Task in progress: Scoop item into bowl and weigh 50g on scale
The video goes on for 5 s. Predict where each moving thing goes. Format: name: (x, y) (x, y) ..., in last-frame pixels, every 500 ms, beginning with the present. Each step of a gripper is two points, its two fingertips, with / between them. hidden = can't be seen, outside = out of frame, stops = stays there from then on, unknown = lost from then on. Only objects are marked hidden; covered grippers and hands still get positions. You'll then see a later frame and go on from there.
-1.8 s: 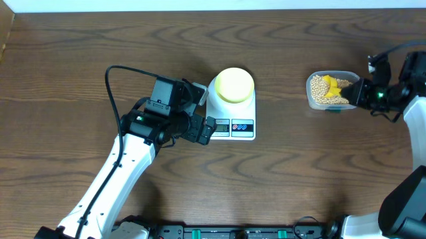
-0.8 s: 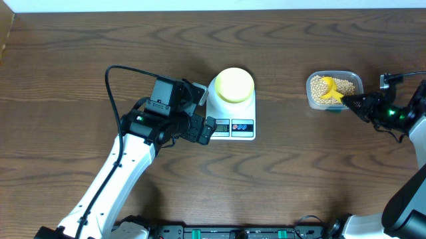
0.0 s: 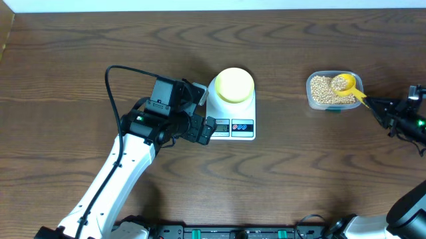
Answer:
yellow measuring scoop: (348, 87) (328, 82) (292, 81) (269, 80) (259, 77) (250, 74) (243, 72) (244, 66) (296, 56) (342, 80) (336, 86)
robot's right gripper: (368, 99)/(368, 99) (361, 93)/(361, 93) (313, 91)/(313, 91) (278, 82)/(278, 82) (259, 86)/(259, 86) (260, 85)/(260, 85) (253, 83)/(253, 83) (253, 78)/(253, 78) (308, 70)/(308, 70) (343, 92)/(343, 92) (331, 96)/(331, 96)

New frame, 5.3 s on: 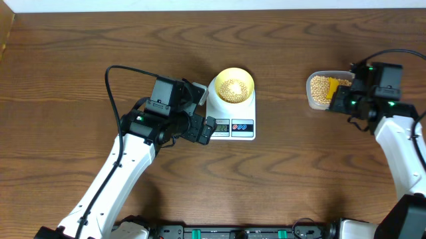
yellow measuring scoop: (333, 89) (332, 91) (339, 92) (353, 90) (356, 87) (346, 85) (317, 80) (283, 67) (258, 65) (256, 66) (255, 69)
robot's right gripper: (334, 96)/(334, 96) (340, 99)/(340, 99) (353, 100)/(353, 100) (370, 104)/(370, 104) (376, 103)/(376, 103) (370, 103)/(370, 103) (340, 93)/(340, 93) (301, 72)/(301, 72) (278, 73)/(278, 73) (277, 77)/(277, 77) (272, 79)/(272, 79)

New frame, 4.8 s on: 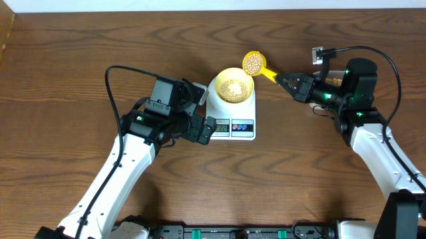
yellow measuring scoop: (258, 66) (250, 72) (242, 76) (239, 76) (239, 74) (239, 74) (238, 75) (239, 67) (288, 66) (325, 76) (333, 87)
robot's right gripper: (277, 77)/(277, 77) (267, 83)/(267, 83) (257, 87)/(257, 87) (253, 88)/(253, 88) (254, 87)/(254, 87) (254, 86)/(254, 86) (252, 87)/(252, 87) (254, 83)/(254, 83) (295, 75)/(295, 75) (342, 90)/(342, 90) (337, 98)/(337, 98)

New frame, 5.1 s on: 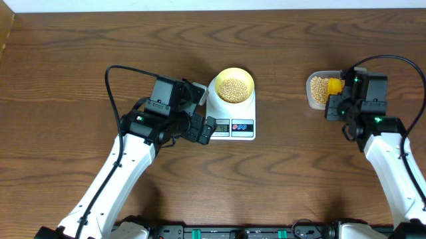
yellow measuring scoop: (334, 88) (327, 87) (328, 87) (335, 87) (342, 85) (322, 77) (286, 69) (267, 72) (247, 75) (242, 76) (241, 77)
robot's right gripper: (336, 99)/(336, 99) (328, 98)/(328, 98) (332, 93)/(332, 93) (345, 97)/(345, 97) (351, 95)/(351, 95) (339, 88)/(339, 88) (299, 79)/(299, 79) (271, 86)/(271, 86) (260, 86)/(260, 86) (259, 87)/(259, 87) (256, 88)/(256, 88)

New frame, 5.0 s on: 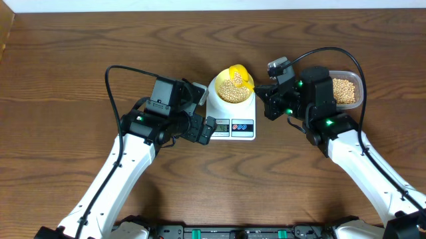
yellow measuring scoop: (241, 77) (241, 77) (242, 76) (242, 76) (241, 78) (241, 78) (241, 76) (241, 78) (240, 80) (240, 77) (248, 72)
robot's right gripper: (256, 88)/(256, 88) (256, 88)/(256, 88) (257, 87)/(257, 87) (257, 87)/(257, 87) (256, 90)/(256, 90) (256, 87)/(256, 87) (256, 88)/(256, 88) (257, 87)/(257, 87) (255, 90)/(255, 90) (253, 89)/(253, 89) (264, 83)/(264, 83)

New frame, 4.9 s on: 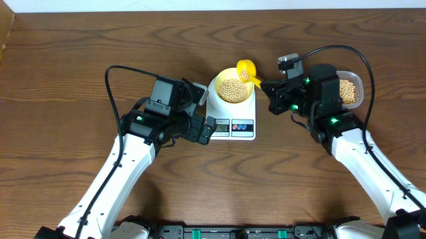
yellow measuring scoop: (248, 72) (249, 70) (245, 71) (242, 74) (240, 72) stops
robot's right gripper: (263, 84)/(263, 84) (266, 80)/(266, 80) (260, 84)/(260, 84) (257, 86)/(257, 86) (256, 85)/(256, 85) stops

